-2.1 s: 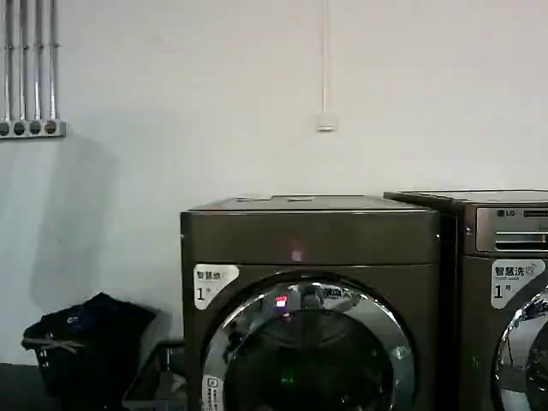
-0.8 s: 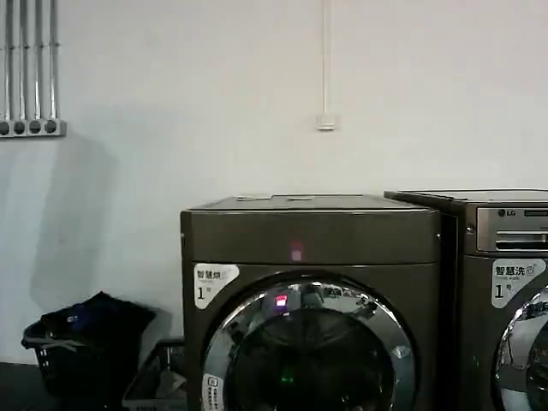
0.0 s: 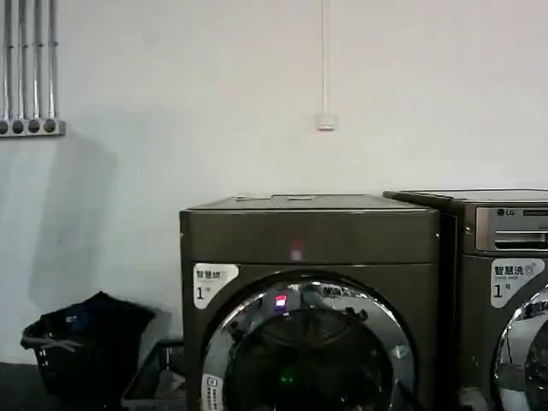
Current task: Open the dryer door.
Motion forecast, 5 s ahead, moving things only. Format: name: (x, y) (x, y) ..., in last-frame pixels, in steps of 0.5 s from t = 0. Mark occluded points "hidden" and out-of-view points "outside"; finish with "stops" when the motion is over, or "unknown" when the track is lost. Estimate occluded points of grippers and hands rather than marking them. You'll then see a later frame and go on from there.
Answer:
round dryer door with chrome rim: (308, 377) (308, 377) (308, 377) (308, 377) (308, 377) (308, 378) (307, 381) (307, 384) (308, 387) (311, 390) (319, 393)

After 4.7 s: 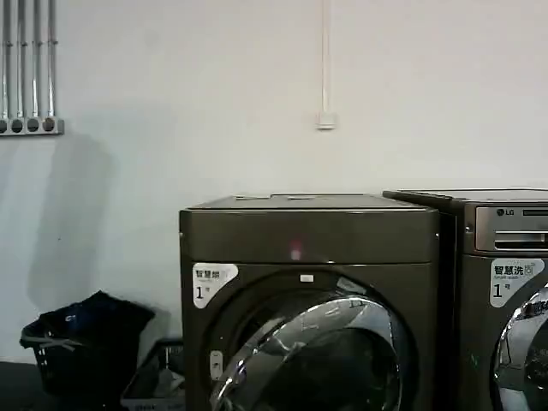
round dryer door with chrome rim: (313, 391) (322, 394) (328, 395) (333, 396) (335, 396) (349, 397) (372, 399) (396, 399) (420, 400) (443, 400) (467, 399)

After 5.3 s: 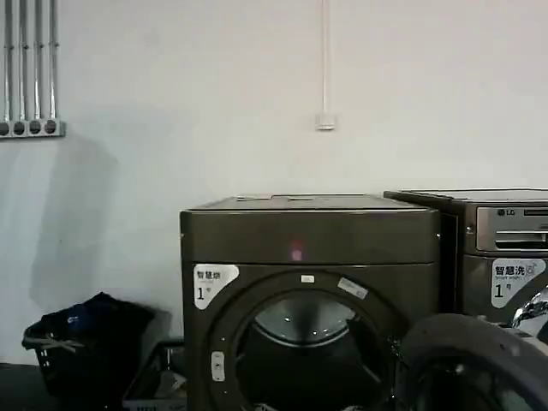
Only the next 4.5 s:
round dryer door with chrome rim: (479, 398) (490, 398) (496, 397) stops

